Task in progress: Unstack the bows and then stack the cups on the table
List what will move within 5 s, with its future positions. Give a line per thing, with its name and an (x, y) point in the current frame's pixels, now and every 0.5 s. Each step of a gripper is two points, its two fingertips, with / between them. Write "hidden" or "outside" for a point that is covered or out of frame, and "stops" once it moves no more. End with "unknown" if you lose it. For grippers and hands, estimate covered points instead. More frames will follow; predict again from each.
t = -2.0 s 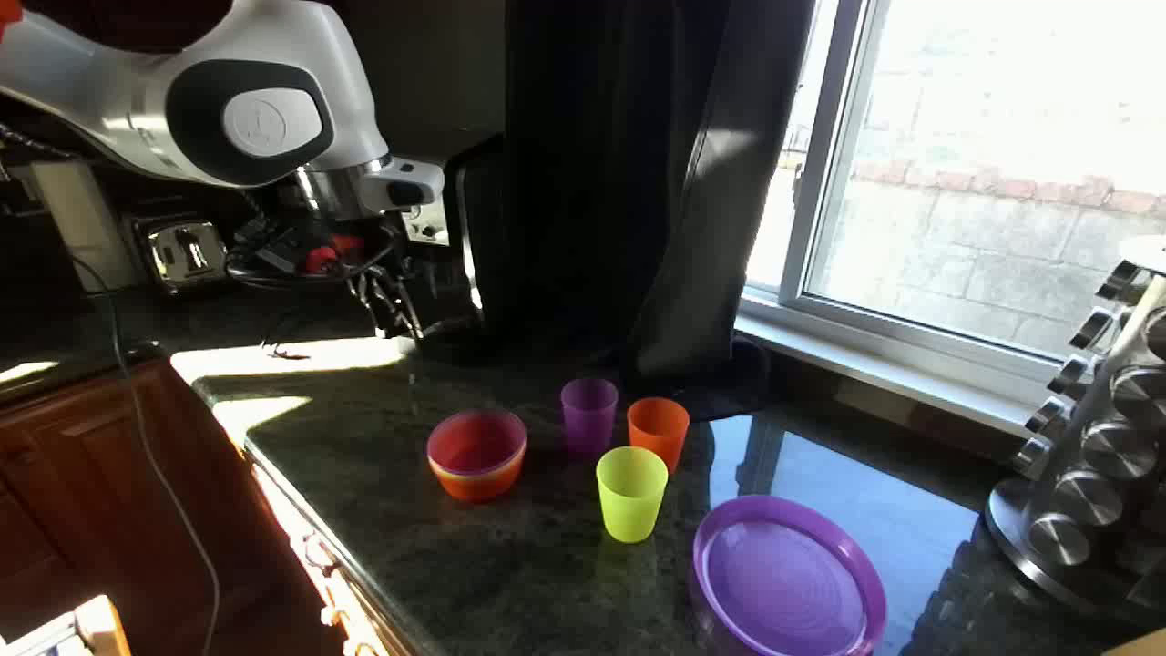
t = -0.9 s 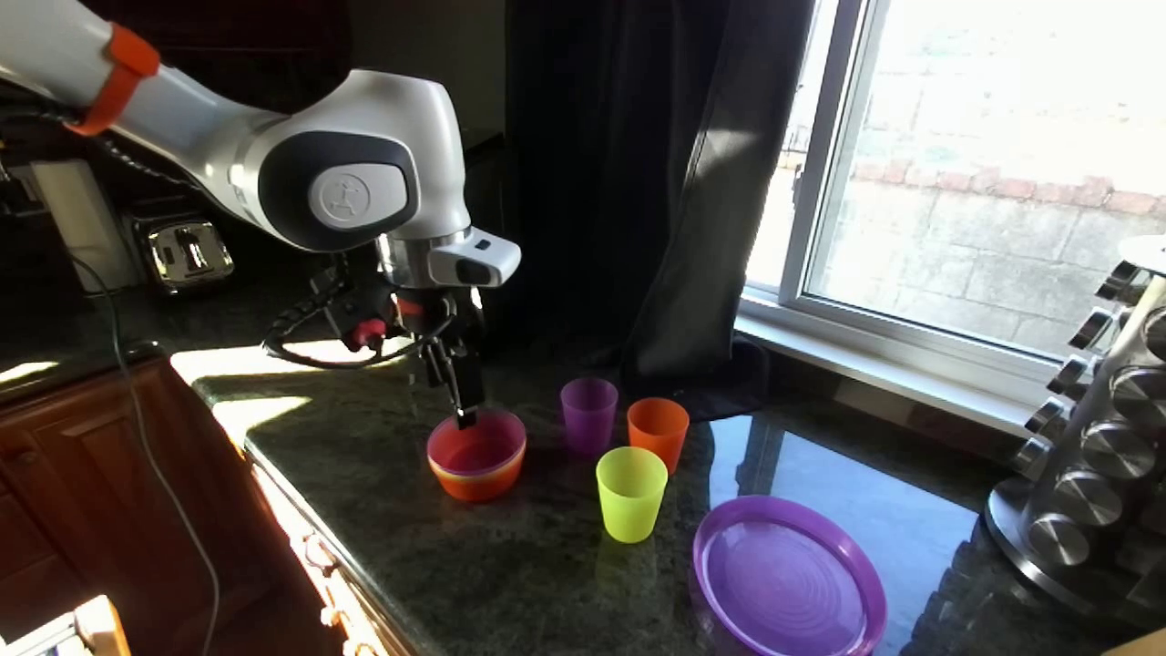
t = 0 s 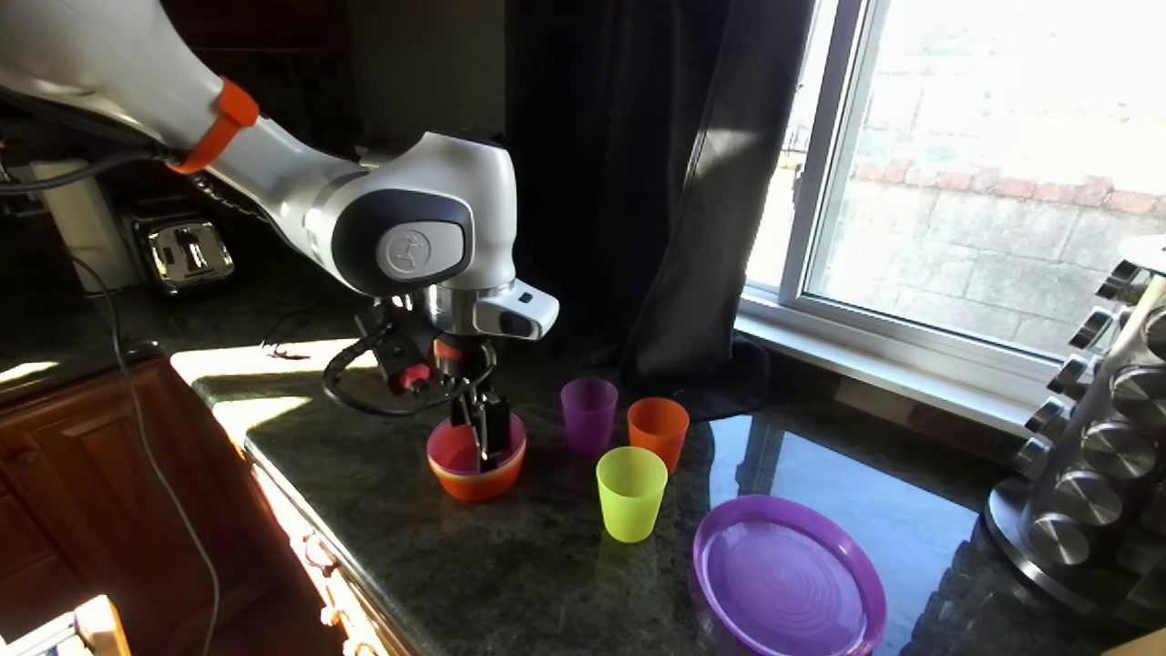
gripper: (488, 467)/(461, 426) (494, 475)/(467, 433) (492, 478)/(471, 444) (492, 474)/(476, 447) (495, 467)/(482, 447) stops

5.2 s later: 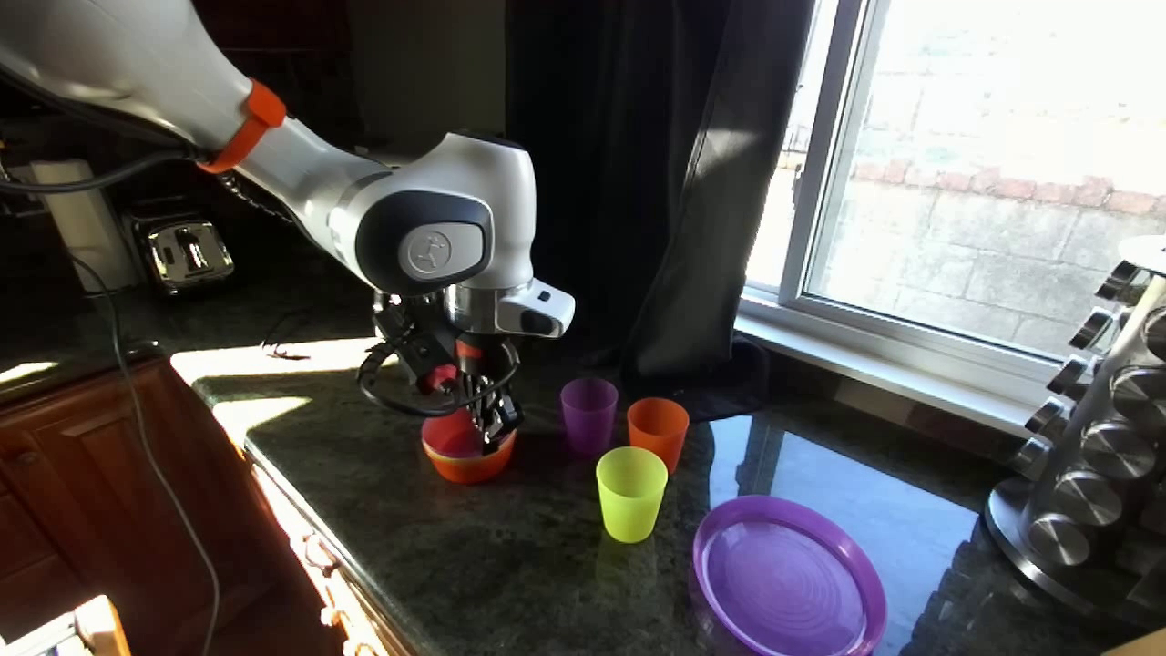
purple bowl: (468, 434) (466, 431) (463, 416) (460, 409) (454, 395) (449, 433) (461, 512) (470, 545) (475, 545) stops
gripper: (490, 451)/(488, 449) (489, 448)/(487, 446) (485, 426)/(484, 425) (483, 422)/(482, 420) (480, 406)/(479, 405) (478, 442)/(477, 440) (483, 536)/(481, 533) (497, 577)/(495, 574) (522, 570)/(520, 568) (529, 561)/(513, 530) (530, 490)/(493, 432)

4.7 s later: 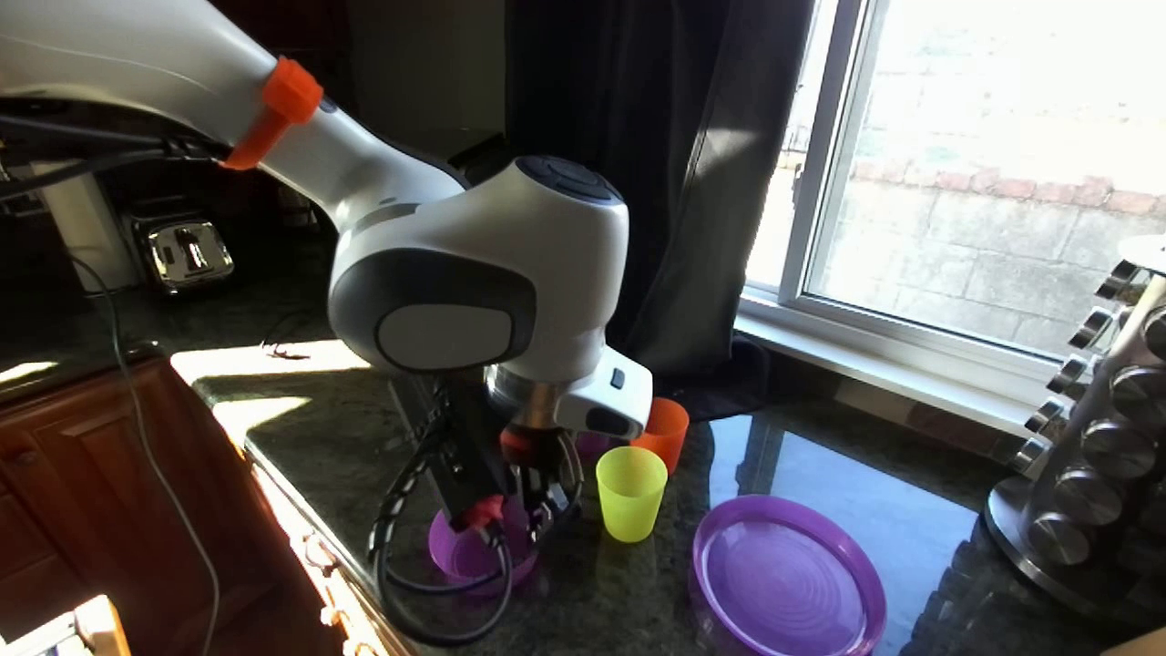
lime green bowl: hidden hidden (466, 432) (466, 432) (466, 432) (466, 431) (465, 429) (461, 425) (453, 411) (455, 393) (473, 368)
gripper: (533, 544)/(508, 501) (518, 469)/(483, 414) (488, 468)/(462, 416) (488, 478)/(465, 427) (488, 470)/(471, 433) (486, 464)/(471, 433) (480, 453)/(475, 442) (478, 448)/(478, 446) (471, 430)/(470, 429) (471, 413)/(470, 411) (481, 381)/(480, 379)

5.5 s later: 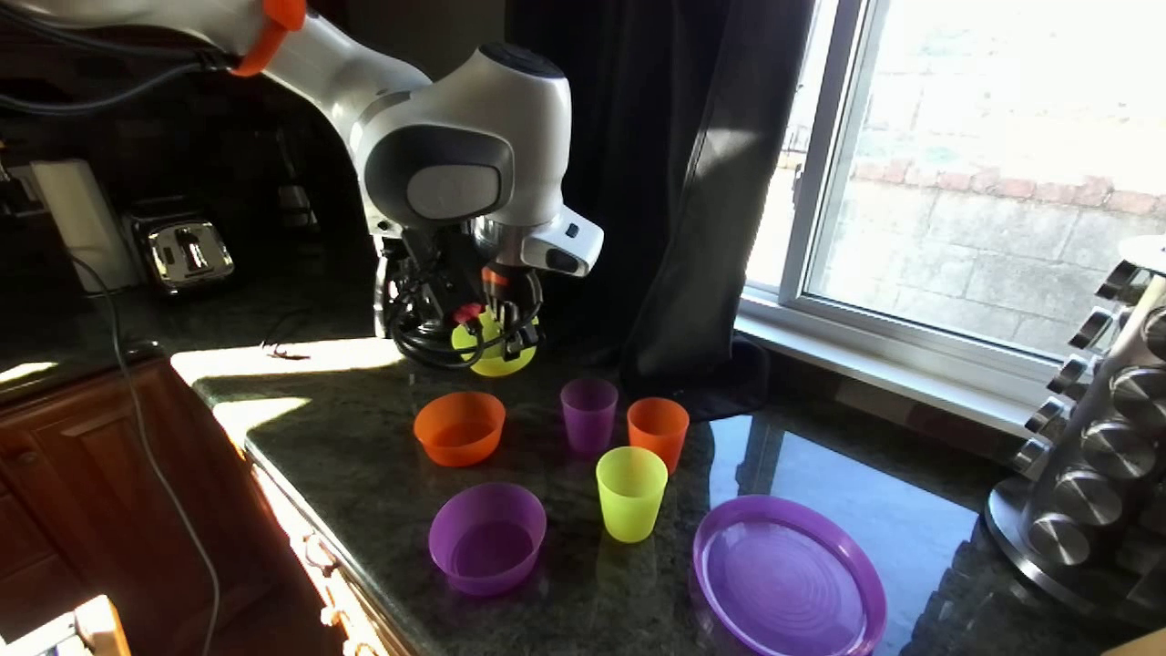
lime green bowl: (494, 343) (513, 352) (526, 363) (528, 375) stops
gripper: (510, 358)/(509, 357) (530, 366)/(530, 365) (539, 376)/(539, 375) (538, 387)/(537, 385) (543, 385)/(532, 359) (538, 346)/(526, 306) (540, 340)/(539, 295) (555, 381)/(565, 331) (563, 417)/(572, 365) (573, 432)/(577, 380) (578, 441)/(580, 391)

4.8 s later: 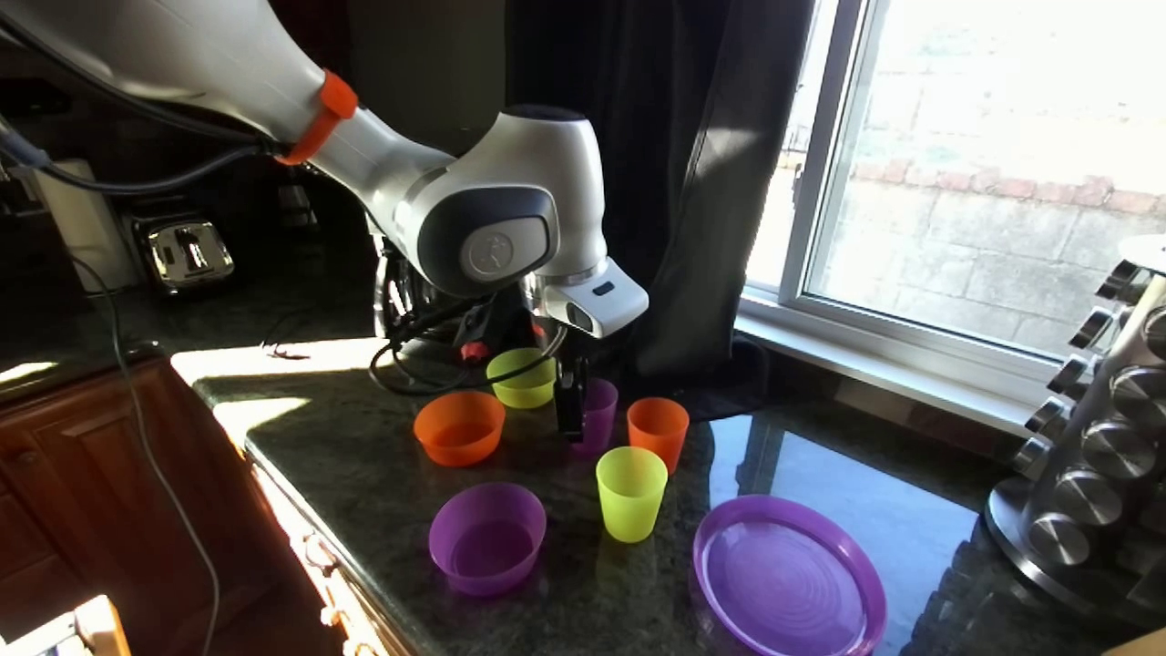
purple cup: (588, 415) (588, 415) (586, 407) (593, 378) (610, 354) (622, 354) (628, 371) (638, 377) (632, 387) (626, 396) (618, 403)
orange cup: (656, 436) (656, 436) (656, 436) (656, 436) (656, 436) (656, 436) (656, 436) (654, 435) (642, 430) (631, 426) (620, 421)
gripper: (577, 439)/(580, 388) (580, 441)/(580, 402) (579, 425)/(579, 415) (592, 390)/(591, 388) (613, 356)/(612, 353) (622, 369)/(622, 367) (627, 389)/(627, 386) (638, 394)/(638, 391) (643, 409)/(643, 406) (639, 424)/(639, 421) (612, 414)/(612, 412)

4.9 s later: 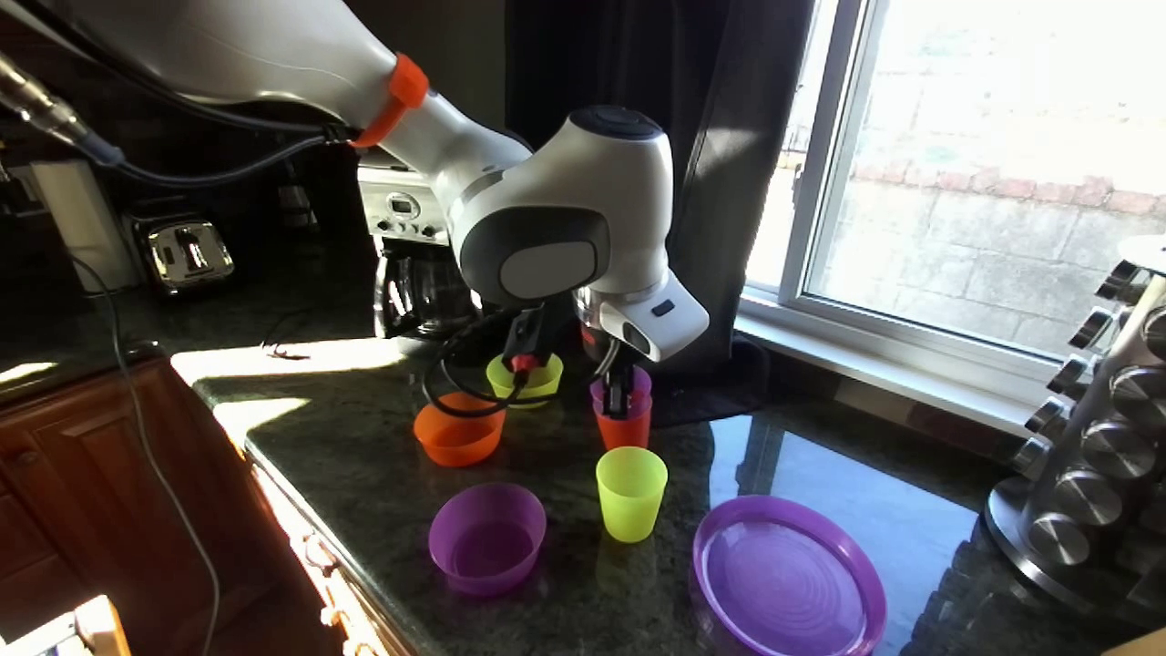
lime green cup: (630, 494) (630, 494) (630, 494) (630, 494) (630, 494) (630, 494) (630, 494) (630, 494) (627, 500) (623, 454) (620, 400)
gripper: (620, 418)/(620, 415) (603, 417)/(603, 400) (625, 419)/(622, 369) (629, 464)/(600, 397) (634, 527)/(591, 454) (650, 547)/(612, 472) (648, 554)/(616, 481) (648, 555)/(620, 490) (642, 539)/(632, 514) (642, 513)/(641, 510) (642, 436)/(640, 433)

